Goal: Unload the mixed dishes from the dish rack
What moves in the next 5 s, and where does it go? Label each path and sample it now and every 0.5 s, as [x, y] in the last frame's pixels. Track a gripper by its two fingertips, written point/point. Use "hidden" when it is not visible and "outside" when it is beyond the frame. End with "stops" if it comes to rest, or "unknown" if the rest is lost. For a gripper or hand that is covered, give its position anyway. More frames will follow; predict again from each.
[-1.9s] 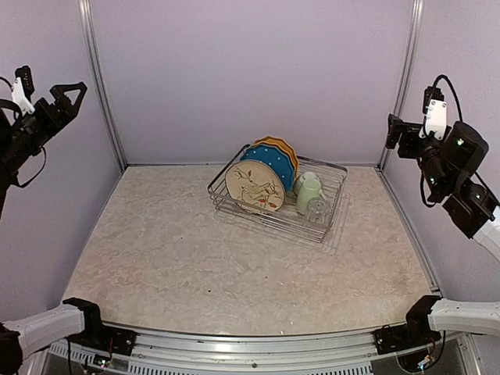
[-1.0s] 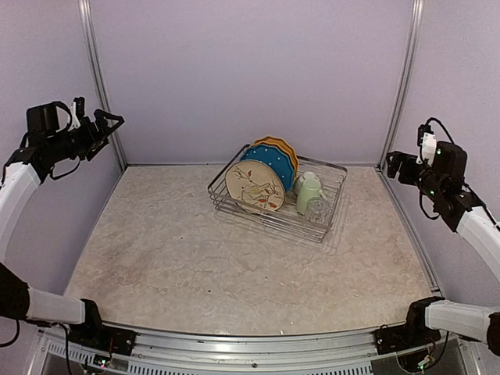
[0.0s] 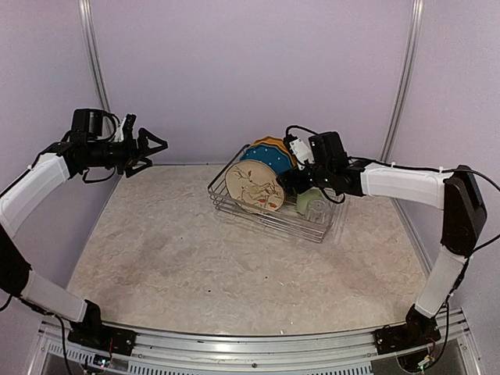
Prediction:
cream plate with bird pattern: [255, 187] [255, 187] [255, 187] [255, 187] [255, 187] [264, 178] [277, 169] [285, 159] [252, 164] [232, 168] [213, 171]
robot's left gripper: [152, 162]/[166, 146] [157, 165]/[172, 148] [159, 166]/[173, 149] [159, 166]/[173, 149] [160, 167]/[174, 150] [160, 167]/[175, 151] [162, 171]/[177, 152] [168, 172]/[177, 148] [187, 181]/[193, 156] [184, 185]/[190, 169] [184, 183]/[188, 173]
robot's right gripper: [278, 181]/[301, 168] [269, 191]/[285, 180] [269, 186]/[275, 181] [269, 180]/[271, 178] [268, 180]/[270, 178] [278, 171]/[280, 169] [292, 163]/[295, 162] [304, 159]/[306, 160] [272, 168]/[274, 170] [238, 175]/[239, 177] [228, 175]/[229, 177]

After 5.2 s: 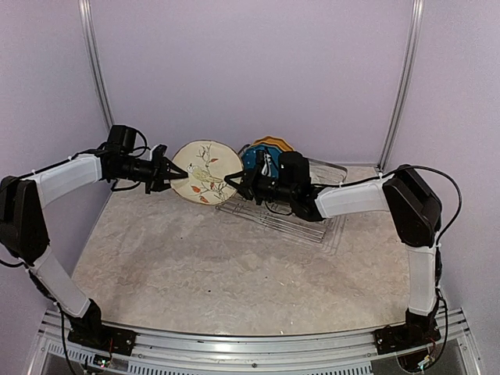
cream plate with bird pattern: [206, 173] [194, 171] [175, 178] [170, 198] [171, 203] [172, 205] stops
robot's left gripper: [184, 181]/[186, 175] [173, 182]/[174, 180] [151, 188]/[152, 186] [154, 206]/[155, 204] [155, 211]/[157, 206] [150, 214]/[158, 196] [143, 204]/[153, 182] [141, 189]/[152, 167] [153, 178]/[169, 160] stops
robot's right gripper: [226, 179]/[227, 181] [224, 169]/[232, 182] [232, 161]/[256, 170] [266, 151]/[296, 156] [285, 153]/[311, 161] [307, 155]/[337, 160] [295, 159]/[325, 156] [280, 167]/[304, 164] [281, 170]/[298, 167] [281, 170]/[295, 166] [280, 169]/[293, 166]

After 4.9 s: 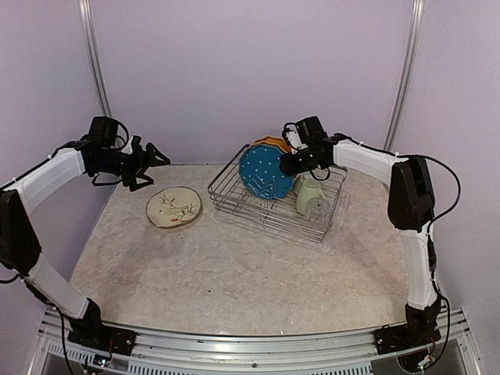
blue polka-dot plate: [266, 171] [266, 171] [266, 171] [266, 171] [265, 172] [263, 174] [263, 175] [263, 175] [261, 174] [263, 172] [265, 158]
light green mug: [310, 196] [310, 196] [310, 196] [310, 196] [310, 196] [310, 196] [310, 196] [309, 196] [300, 199] stops
clear drinking glass: [317, 210] [317, 210] [317, 210] [317, 210] [317, 210] [317, 210] [317, 210] [316, 211] [306, 216] stops
robot's right gripper: [280, 170]/[293, 166] [276, 176]/[295, 171] [275, 176]/[293, 171] [275, 172]/[291, 167] [271, 173]/[287, 166] [275, 174]/[285, 170] [270, 176]/[281, 169] [267, 170]/[274, 164] [266, 169]/[270, 166] [268, 167]/[272, 163] [271, 151]/[276, 147]

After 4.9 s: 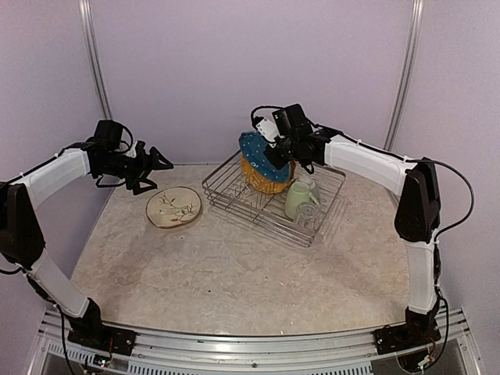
blue polka-dot plate: [265, 157] [263, 162] [252, 149] [225, 148] [215, 155] [213, 159] [204, 162] [171, 169] [168, 187] [168, 197] [170, 198]
robot's left gripper: [157, 185]/[172, 167] [165, 182]/[178, 163] [183, 176]/[188, 156] [191, 178]/[195, 158] [193, 175]/[195, 165] [192, 178]/[193, 174] [184, 180]/[185, 176] [151, 185]/[152, 180] [151, 204]/[153, 199] [156, 210]/[157, 205] [158, 210]/[159, 205]
robot's right gripper: [270, 152]/[275, 148] [274, 158]/[280, 157] [263, 150]/[268, 152] [238, 151]/[240, 154] [228, 160]/[230, 163] [226, 164]/[228, 167] [221, 155]/[234, 169] [232, 139]/[249, 152] [235, 143]/[254, 156] stops

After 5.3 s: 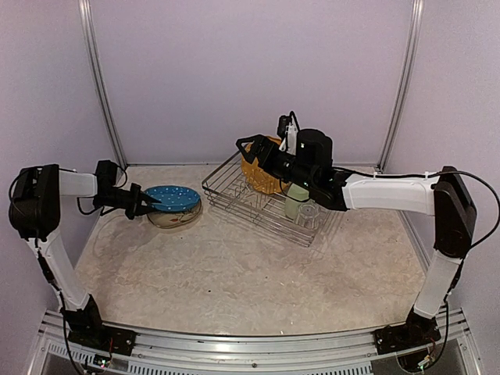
robot's left gripper: [159, 209]/[160, 202] [157, 212]/[161, 195] [151, 217]/[158, 192] [146, 217]/[154, 192] [138, 195]/[148, 171] [149, 183]/[164, 163] [150, 184]/[165, 164] [153, 187]/[168, 168] stops
robot's right gripper: [237, 143]/[256, 155] [237, 144]/[257, 156] [238, 145]/[257, 157] [242, 149]/[267, 157] [267, 141]/[289, 144] [271, 156]/[292, 154] [275, 163]/[296, 160] [276, 165]/[295, 163] [276, 157]/[298, 153] [273, 162]/[290, 159] [270, 167]/[284, 164]

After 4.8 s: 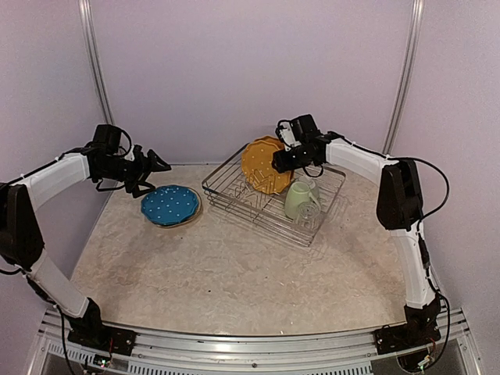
yellow polka-dot plate: [266, 167] [265, 167] [264, 166] [264, 163] [259, 155] [259, 148] [231, 155] [220, 148] [215, 154] [208, 161] [173, 166]
robot's left gripper: [155, 188]/[170, 168] [156, 186]/[170, 166] [157, 187]/[172, 167] [160, 187]/[174, 168] [161, 187]/[175, 168] [167, 183]/[179, 163] [185, 176]/[192, 158] [190, 172]/[193, 160] [191, 170]/[193, 165] [185, 175]/[187, 171] [158, 180]/[160, 175]
robot's right gripper: [273, 166]/[287, 163] [273, 165]/[282, 162] [274, 164]/[279, 162] [274, 163]/[278, 160] [266, 149]/[270, 145] [271, 144]/[276, 141] [249, 157]/[253, 158] [234, 153]/[236, 156] [232, 161]/[233, 164] [229, 158]/[237, 167] [233, 149]/[244, 159]

